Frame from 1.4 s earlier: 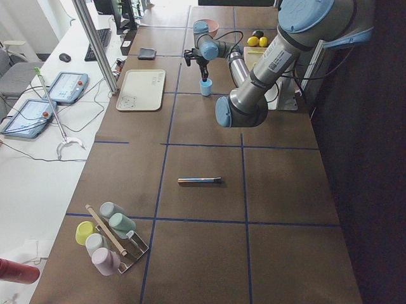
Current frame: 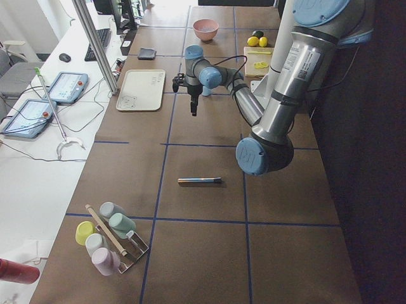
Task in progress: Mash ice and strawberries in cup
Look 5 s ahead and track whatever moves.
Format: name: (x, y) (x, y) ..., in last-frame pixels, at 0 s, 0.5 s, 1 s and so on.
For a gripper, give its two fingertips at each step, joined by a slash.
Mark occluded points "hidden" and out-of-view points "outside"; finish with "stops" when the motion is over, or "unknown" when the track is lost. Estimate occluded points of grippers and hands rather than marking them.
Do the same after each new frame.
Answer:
steel muddler with black tip: (200, 181) (200, 181) (200, 181) (200, 181) (200, 181) (198, 176) (193, 159) (188, 141) (183, 119) (180, 81) (188, 63)
robot's left gripper: (194, 117)/(196, 105) (182, 152)/(187, 137) (185, 179)/(190, 162) (183, 189)/(185, 172) (187, 190)/(189, 174) (187, 187)/(189, 174) (188, 182)/(188, 177) (182, 161)/(184, 157) (169, 114)/(173, 110) (172, 72)/(176, 68) (184, 46)/(189, 44)

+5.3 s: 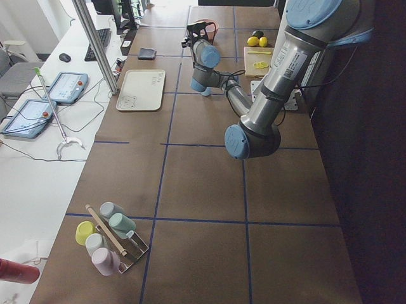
steel muddler with black tip: (192, 52) (197, 58) (202, 63) (206, 68) (206, 71) (205, 66) (202, 56) (196, 60) (189, 74) (182, 90) (182, 121)
robot's left gripper: (187, 37)/(192, 36) (198, 38)/(203, 37) (198, 52)/(203, 51) (203, 58)/(207, 57) (204, 63)/(208, 62) (202, 58)/(207, 57) (198, 45)/(203, 43) (194, 42)/(198, 41) (187, 53)/(191, 52) (173, 83)/(177, 82) (166, 119)/(170, 116)

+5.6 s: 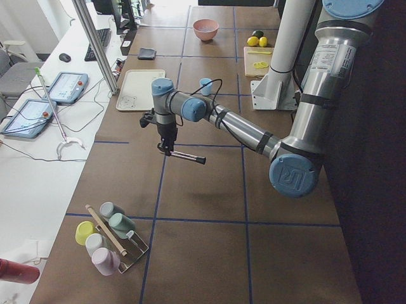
steel muddler with black tip: (183, 156) (185, 170) (186, 184) (188, 198) stops
robot's left gripper: (169, 156)/(172, 152) (174, 176)/(175, 171) (173, 194)/(175, 189) (175, 201)/(177, 196) (178, 202)/(179, 197) (179, 200)/(182, 187) (173, 199)/(179, 182) (165, 222)/(172, 200) (165, 229)/(172, 205) (167, 230)/(174, 207) (169, 231)/(175, 207)

